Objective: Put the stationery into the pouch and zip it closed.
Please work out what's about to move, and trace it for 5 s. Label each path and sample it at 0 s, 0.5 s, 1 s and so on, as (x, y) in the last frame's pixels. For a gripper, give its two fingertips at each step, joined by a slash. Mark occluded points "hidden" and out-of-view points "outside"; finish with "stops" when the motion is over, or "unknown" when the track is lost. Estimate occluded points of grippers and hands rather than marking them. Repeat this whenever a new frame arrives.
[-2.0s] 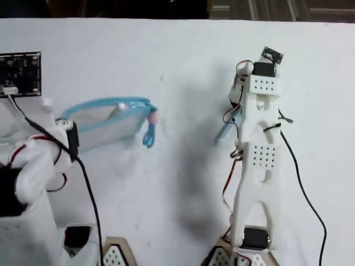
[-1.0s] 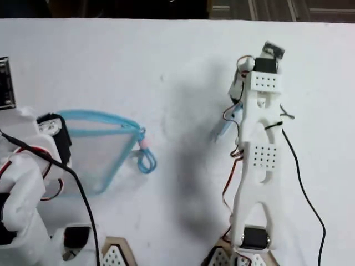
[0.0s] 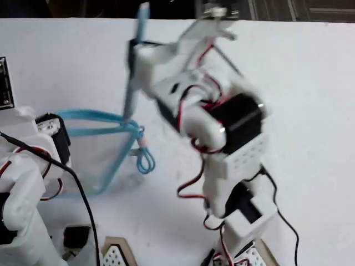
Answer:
light blue pen: (135, 64) (112, 72) (102, 71) (115, 50) (108, 73) (103, 85) (98, 97) (87, 105) (95, 144) stops
right gripper: (131, 41)/(139, 42) (106, 47)/(115, 47) (95, 46)/(104, 46) (111, 25)/(120, 25) (100, 50)/(109, 49) (94, 63)/(103, 62) (88, 77)/(98, 75) (76, 91)/(85, 88) (77, 95)/(90, 90) (157, 67)/(190, 58) (170, 149)/(208, 124)

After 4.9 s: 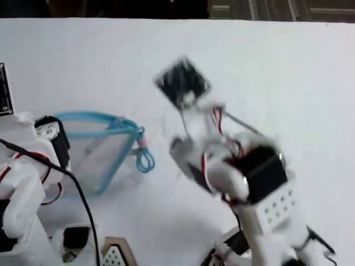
light blue pen: (95, 144) (94, 145) (94, 145) (94, 145) (94, 145) (94, 145) (97, 150) (164, 170) (146, 143) (112, 118) (105, 133)
blue-trimmed mesh zipper pouch: (89, 152) (89, 152) (89, 152) (89, 152) (89, 152) (89, 152) (90, 153) (156, 165) (140, 133) (109, 105) (107, 118)
left gripper: (47, 116)/(53, 117) (47, 116)/(53, 117) (47, 116)/(53, 117) (47, 116)/(53, 117) (47, 116)/(53, 117) (47, 116)/(53, 117) (47, 116)/(53, 117) (46, 116)/(52, 117) (41, 113)/(48, 113) (29, 119)/(36, 118) (13, 142)/(21, 140)
right gripper: (174, 141)/(211, 118) (157, 180)/(198, 149) (137, 163)/(179, 139) (144, 149)/(155, 141) (160, 130)/(169, 124) (177, 111)/(183, 107) (192, 110)/(198, 106) (207, 89)/(215, 82) (186, 40)/(196, 37) (147, 7)/(159, 3) (97, 27)/(107, 14)

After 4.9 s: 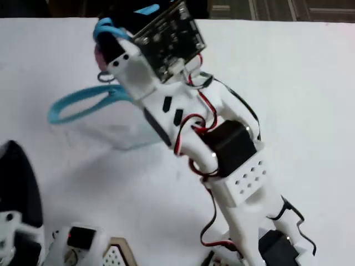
light blue pen: (105, 132) (105, 137) (105, 143) (100, 146) (90, 147) (79, 144) (69, 148) (68, 151) (66, 151) (65, 152) (77, 142)
blue-trimmed mesh zipper pouch: (108, 116) (106, 124) (105, 131) (101, 137) (92, 139) (82, 135) (72, 140) (73, 144) (71, 144) (70, 144) (81, 136)
left gripper: (7, 144)/(13, 141) (36, 138)/(54, 136) (66, 133)/(96, 131) (81, 127)/(114, 125) (76, 123)/(97, 121) (67, 124)/(81, 121) (49, 120)/(66, 116) (51, 121)/(67, 117) (50, 118)/(66, 114) (49, 115)/(64, 111) (66, 100)/(80, 98)
right gripper: (100, 27)/(110, 12) (88, 31)/(96, 19) (76, 36)/(83, 27) (69, 38)/(75, 31) (80, 34)/(86, 27) (124, 21)/(132, 14) (151, 20)/(160, 12) (170, 7)/(181, 1) (161, 22)/(190, 4) (152, 36)/(199, 7) (161, 34)/(214, 2)

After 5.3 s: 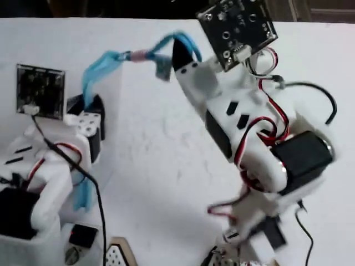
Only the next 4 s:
light blue pen: (92, 140) (115, 175) (146, 180) (159, 182) stops
blue-trimmed mesh zipper pouch: (95, 133) (115, 173) (149, 195) (163, 204) stops
left gripper: (85, 94)/(98, 95) (103, 110)/(135, 119) (86, 135)/(107, 141) (66, 147)/(77, 149) (72, 156)/(78, 157) (79, 162)/(85, 163) stops
right gripper: (177, 37)/(236, 4) (187, 153)/(236, 126) (216, 164)/(255, 150) (237, 167)/(254, 163) (245, 170)/(250, 169) (232, 177)/(238, 176) (227, 177)/(233, 176) stops

